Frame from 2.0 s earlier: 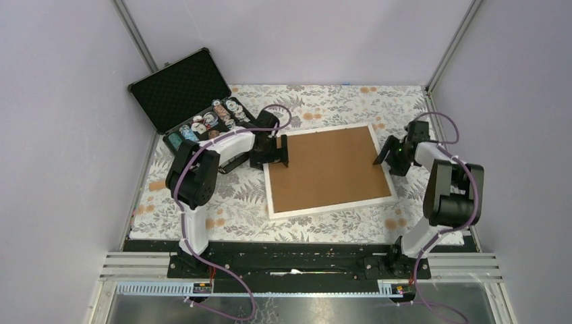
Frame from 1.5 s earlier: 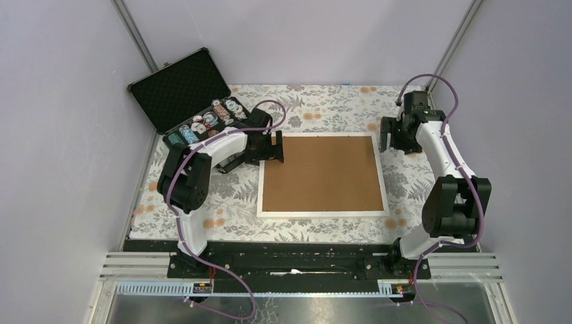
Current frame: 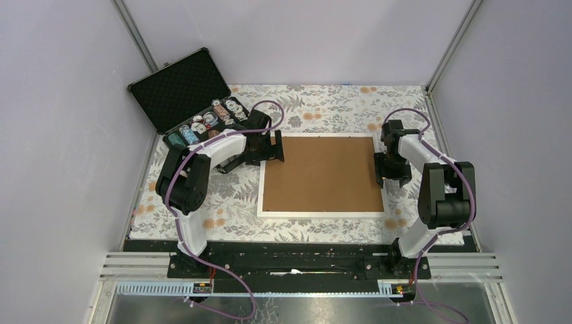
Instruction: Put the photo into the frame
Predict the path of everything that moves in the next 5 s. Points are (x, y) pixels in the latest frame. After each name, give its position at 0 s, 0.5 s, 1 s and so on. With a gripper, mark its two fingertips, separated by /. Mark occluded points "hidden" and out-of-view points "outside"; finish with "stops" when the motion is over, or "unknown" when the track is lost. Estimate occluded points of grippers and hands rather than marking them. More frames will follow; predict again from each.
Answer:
robot's right gripper: (382, 187)/(399, 186) (380, 187)/(392, 187) (369, 186)/(380, 186) (366, 164)/(384, 169) (381, 159)/(389, 162) (386, 155)/(393, 157) (385, 155)/(392, 157) (383, 155)/(390, 157) (375, 152)/(384, 153) (382, 152)/(388, 153) (380, 156)/(387, 158)

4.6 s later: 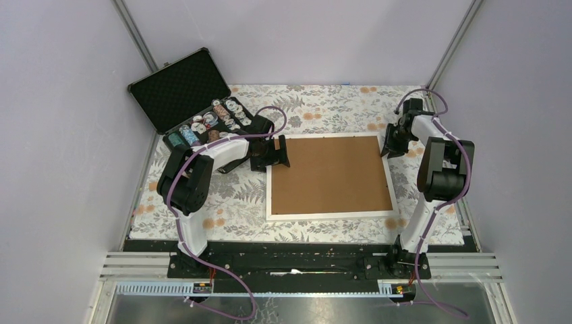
robot's left gripper: (268, 171)/(289, 166) (268, 171)/(289, 166) (268, 171)/(289, 166) (268, 171)/(289, 166) (268, 171)/(289, 166) (266, 171)/(288, 166) (266, 172)/(288, 166) (266, 172)/(288, 166) (266, 172)/(288, 166) (263, 172)/(285, 167) (263, 159)/(286, 158)
robot's right gripper: (382, 155)/(387, 157) (382, 154)/(389, 157) (385, 154)/(391, 156) (382, 155)/(388, 157) (381, 155)/(388, 156) (377, 151)/(386, 151) (376, 149)/(384, 148) (374, 151)/(383, 149) (374, 151)/(382, 147) (354, 152)/(367, 149) (354, 147)/(377, 150)

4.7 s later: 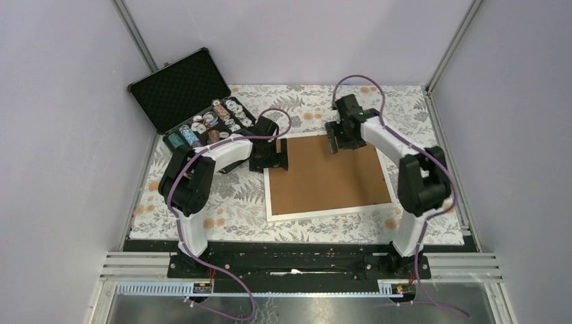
white picture frame with brown backing: (325, 173) (325, 173) (325, 173) (327, 172) (336, 166) (340, 156) (343, 146) (344, 140) (339, 145) (334, 149) (333, 152)
robot's left gripper: (264, 171)/(286, 168) (262, 147)/(285, 147) (286, 201)/(310, 206) (297, 226)/(321, 226) (311, 207)/(333, 205) (304, 166)/(325, 161) (296, 155)/(316, 154) (279, 141)/(301, 143) (281, 146)/(303, 148) (275, 146)/(297, 146) (271, 162)/(292, 156)
robot's right gripper: (335, 152)/(353, 148) (366, 143)/(390, 149) (373, 155)/(395, 162) (378, 159)/(386, 164) (396, 171)/(402, 180) (389, 178)/(395, 188) (351, 194)/(359, 202) (353, 170)/(368, 178) (341, 181)/(357, 189) (301, 197)/(319, 200) (370, 140)/(388, 152)

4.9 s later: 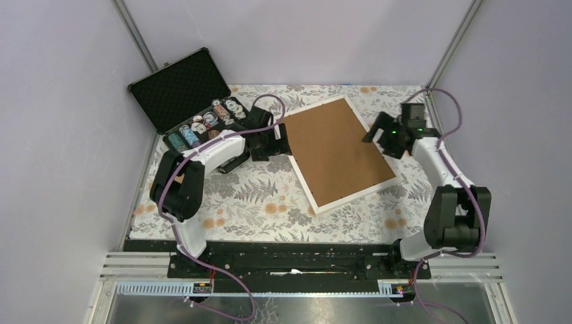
white picture frame with brown backing: (333, 151) (327, 155) (320, 158) (320, 158) (320, 158) (320, 158) (319, 158) (319, 158) (321, 158) stops
robot's left gripper: (269, 159)/(291, 153) (280, 173)/(301, 167) (276, 170)/(297, 166) (276, 171)/(297, 167) (276, 171)/(298, 167) (276, 171)/(298, 167) (276, 170)/(297, 166) (276, 170)/(297, 166) (275, 170)/(296, 166) (281, 172)/(302, 169) (280, 172)/(301, 169)
robot's right gripper: (362, 140)/(380, 151) (376, 157)/(393, 171) (360, 178)/(376, 190) (374, 170)/(379, 173) (371, 175)/(374, 177) (369, 176)/(372, 177) (365, 176)/(370, 177) (364, 176)/(369, 177) (352, 170)/(370, 174) (338, 172)/(351, 177) (360, 149)/(377, 157)

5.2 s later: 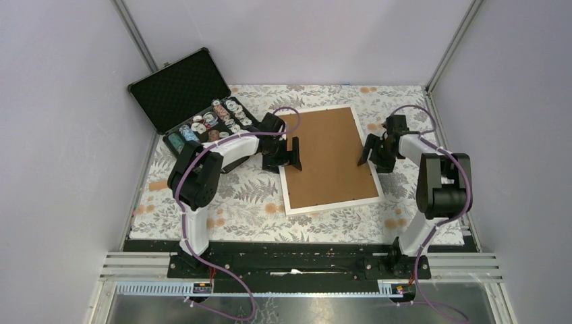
white picture frame with brown backing: (324, 158) (324, 167) (326, 167) (326, 167) (326, 167) (325, 167) (323, 166) (322, 166) (319, 170) (322, 178) (322, 178)
robot's right gripper: (358, 164)/(374, 171) (355, 182)/(371, 188) (370, 161)/(374, 163) (372, 164)/(374, 165) (370, 163)/(373, 164) (367, 162)/(372, 164) (362, 161)/(368, 162) (355, 159)/(368, 161) (347, 175)/(361, 179) (365, 165)/(377, 172) (375, 165)/(380, 168)

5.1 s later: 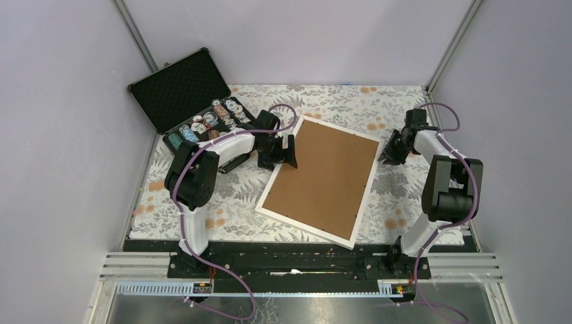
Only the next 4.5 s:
robot's left gripper: (276, 169)/(297, 166) (277, 169)/(297, 166) (277, 169)/(298, 166) (277, 155)/(294, 153) (282, 153)/(286, 153) (282, 150)/(285, 150) stops
robot's right gripper: (379, 159)/(383, 162) (377, 157)/(381, 160) (375, 153)/(380, 156) (375, 153)/(381, 156) (375, 152)/(380, 155) (374, 149)/(380, 153) (375, 148)/(381, 152) (369, 145)/(376, 149) (378, 145)/(382, 148) (372, 149)/(376, 152)

